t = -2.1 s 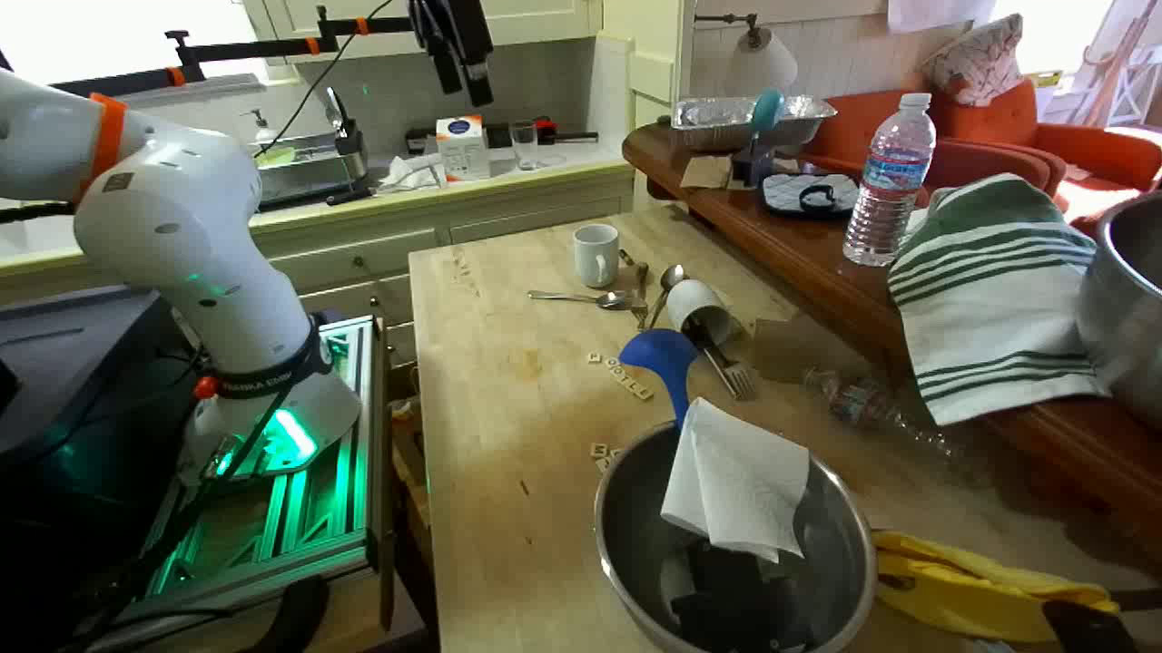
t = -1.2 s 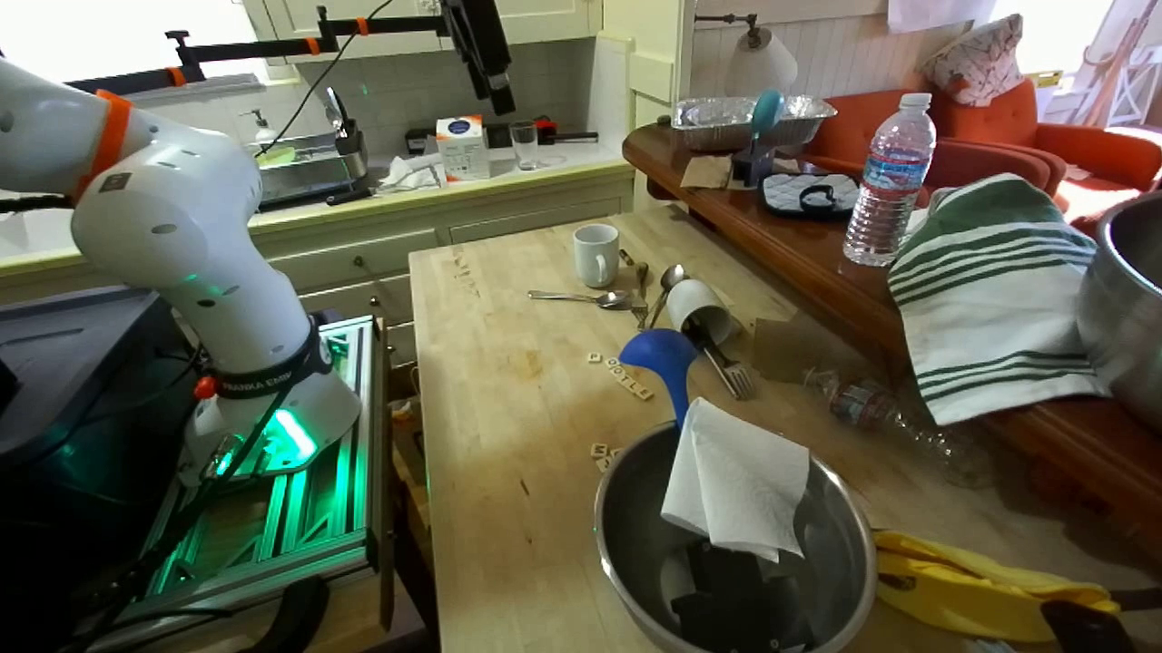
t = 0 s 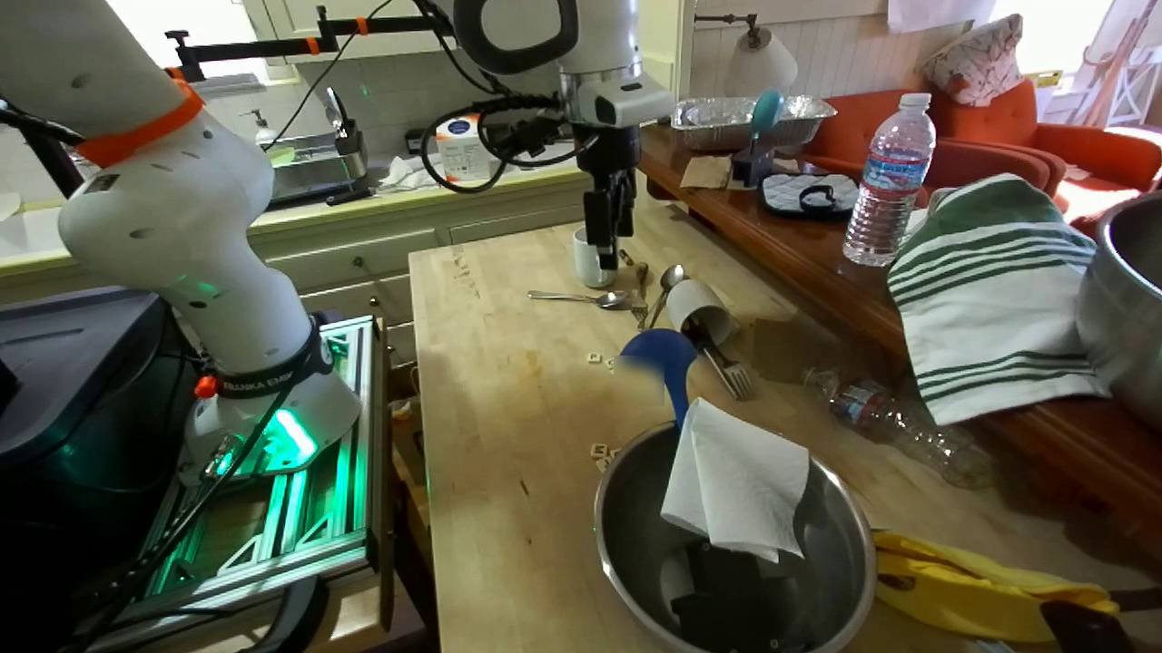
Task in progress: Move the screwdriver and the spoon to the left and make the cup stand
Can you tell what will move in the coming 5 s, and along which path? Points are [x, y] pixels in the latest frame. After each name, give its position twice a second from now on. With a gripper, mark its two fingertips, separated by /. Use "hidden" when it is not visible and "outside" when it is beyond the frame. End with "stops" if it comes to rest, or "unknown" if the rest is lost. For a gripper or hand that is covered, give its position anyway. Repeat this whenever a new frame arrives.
gripper: [611, 268]/[625, 238] [607, 284]/[628, 251] [640, 327]/[676, 288] [646, 335]/[685, 298] [651, 338]/[700, 306] [670, 348]/[708, 327] [694, 354]/[716, 341] [705, 361]/[714, 355] [708, 363]/[719, 356] [707, 365]/[728, 350] [721, 358]/[725, 355]

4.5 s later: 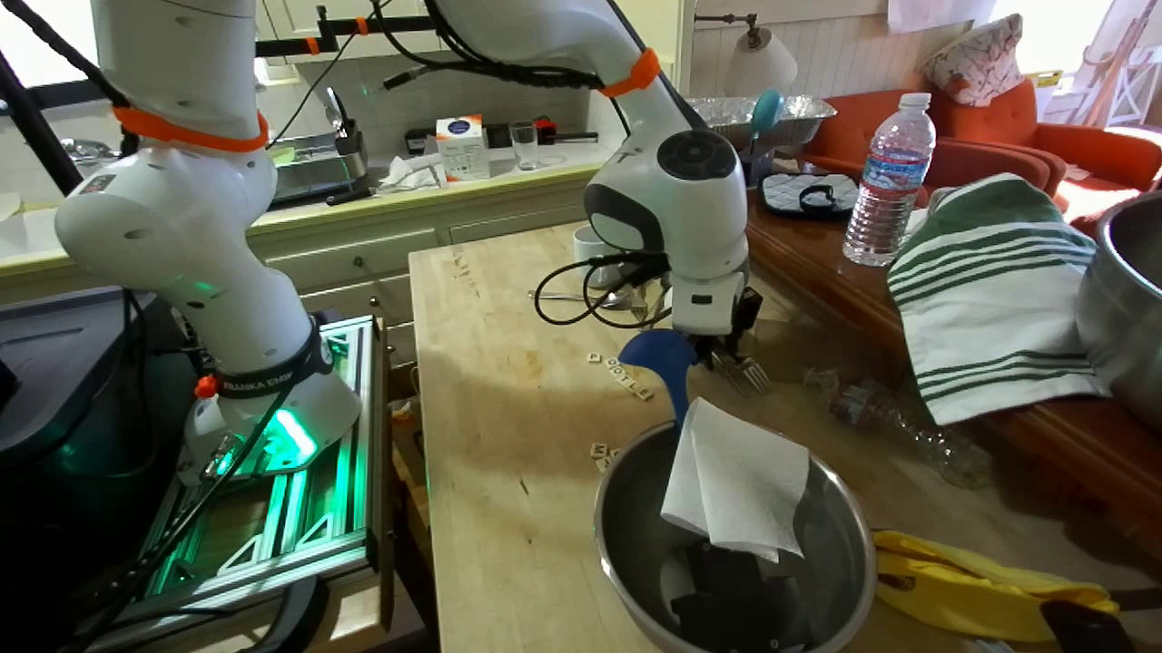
yellow and black screwdriver: [719, 354] [722, 359] [724, 364] [720, 373] [716, 383] [714, 395] [697, 387] [671, 370] [628, 345] [601, 339] [590, 331]
blue ladle: [674, 399] [671, 399] [668, 399] [658, 401] [646, 404] [639, 407] stops
gripper: [706, 365]/[729, 349] [721, 357]/[725, 355] [721, 363]/[725, 360] [717, 375]/[721, 372] [711, 389]/[717, 387] [709, 407]/[715, 405] [709, 401]/[714, 399] [673, 381]/[678, 378] [637, 356]/[641, 353] [611, 353]/[615, 350] [606, 341]/[609, 338]

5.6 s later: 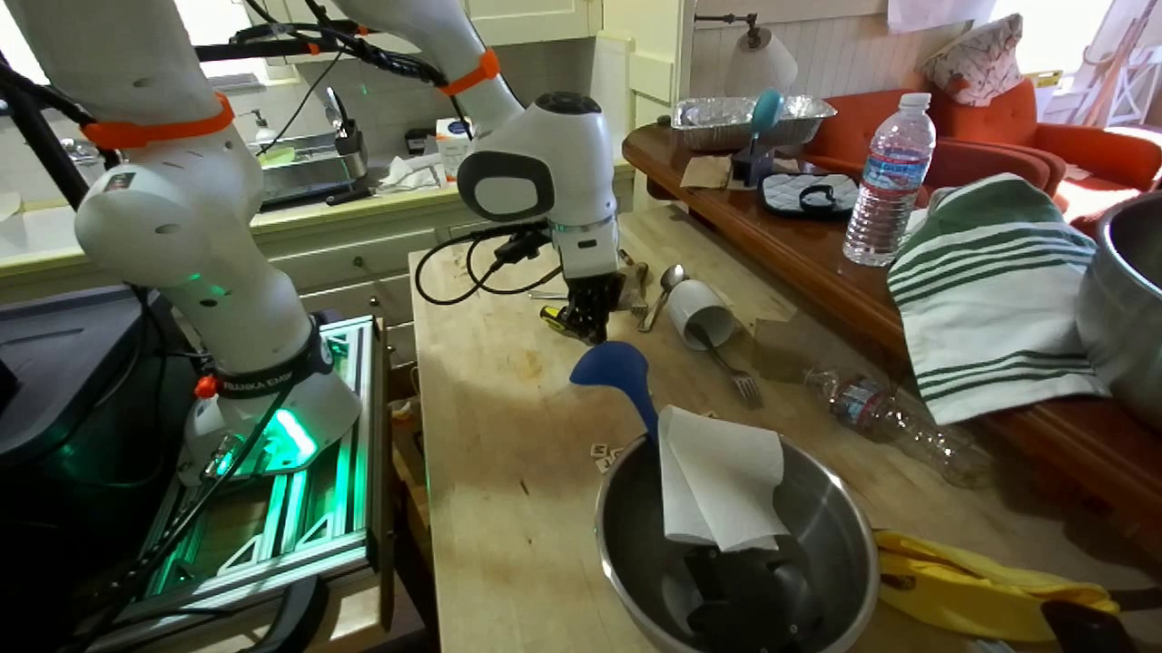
metal fork: [732, 372] [732, 372] [732, 372] [732, 372] [732, 372] [732, 372] [732, 372] [734, 373] [735, 374] [754, 369] [768, 384]
gripper: [595, 341]/[599, 337] [592, 345]/[613, 326] [639, 338]/[689, 305] [665, 349]/[712, 324] [691, 357]/[732, 336] [711, 372]/[742, 356] [721, 381]/[747, 366] [729, 381]/[745, 372] [730, 381]/[744, 372] [748, 375]/[763, 364] [771, 388]/[787, 377]

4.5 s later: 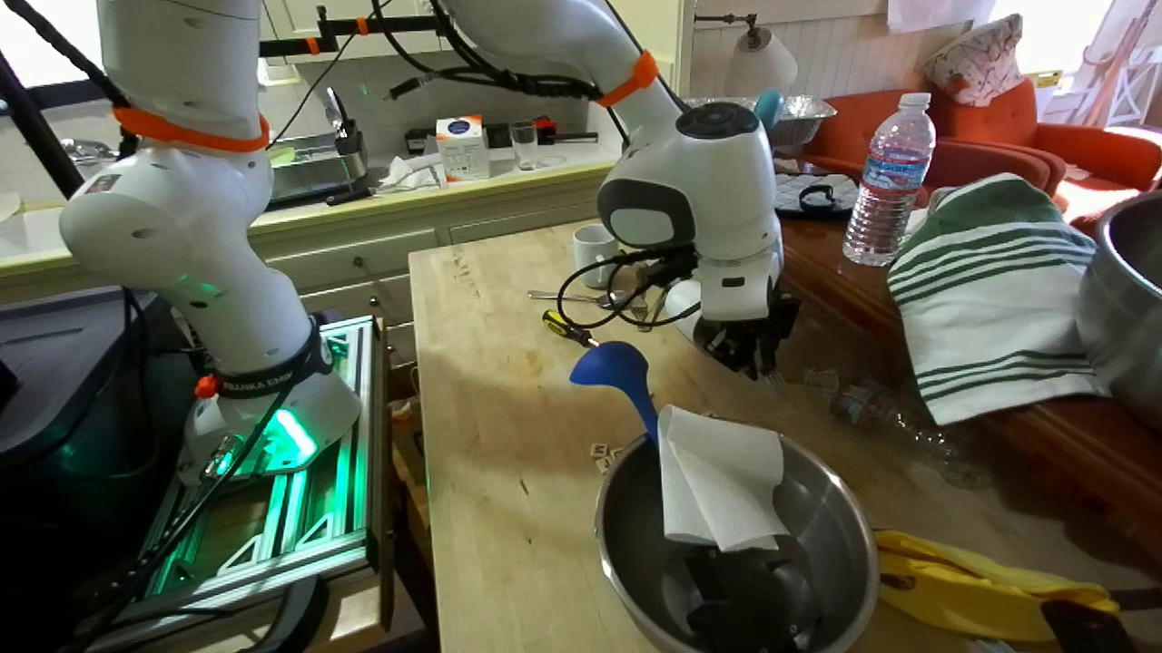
metal fork: [755, 368] [769, 385] [773, 401] [729, 391] [693, 384] [660, 378] [643, 375] stops
gripper: [750, 375]/[765, 365] [771, 390]/[788, 378] [771, 411]/[788, 399] [726, 403]/[741, 391] [676, 375]/[689, 365] [642, 380]/[655, 370] [634, 377]/[663, 355] [624, 320]/[660, 279] [629, 310]/[649, 256] [632, 316]/[648, 260] [655, 306]/[654, 250]

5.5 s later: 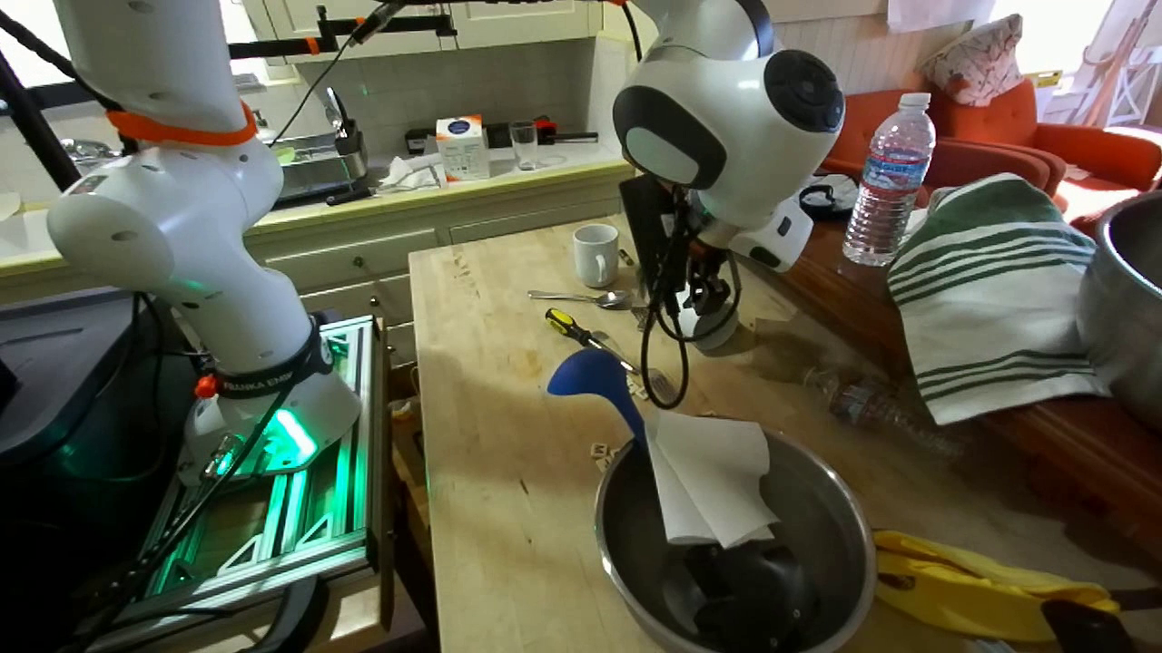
white mug: [701, 314] [701, 314] [701, 314] [701, 314] [701, 314] [700, 312] [697, 307] [696, 294] [690, 277] [694, 289] [700, 321]
white paper towel: [708, 479] [710, 479] [712, 479] [721, 477] [730, 475] stops
gripper: [687, 306]/[670, 251] [699, 310]/[677, 256] [706, 313]/[681, 260] [716, 309]/[689, 258] [711, 311]/[686, 260] [706, 310]/[684, 265] [699, 294]/[689, 274] [692, 280]/[689, 274] [684, 254]/[682, 249] [682, 260]/[679, 255] [695, 296]/[692, 292]

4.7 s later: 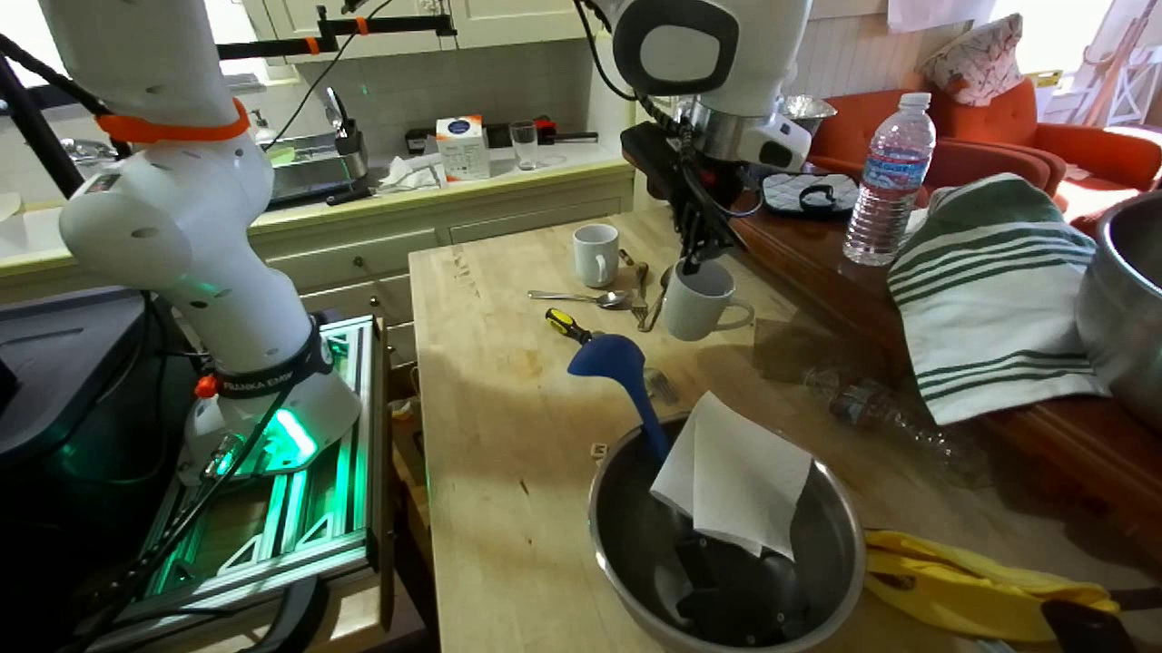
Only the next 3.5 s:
white mug: [699, 301] [701, 332] [710, 341] [720, 348] stops
gripper: [688, 273]/[685, 269] [694, 303]/[691, 299] [711, 315]/[709, 311] [713, 321]/[711, 317] [714, 325]/[709, 312] [711, 323]/[698, 292] [686, 233]/[664, 209] [568, 144]/[548, 122]

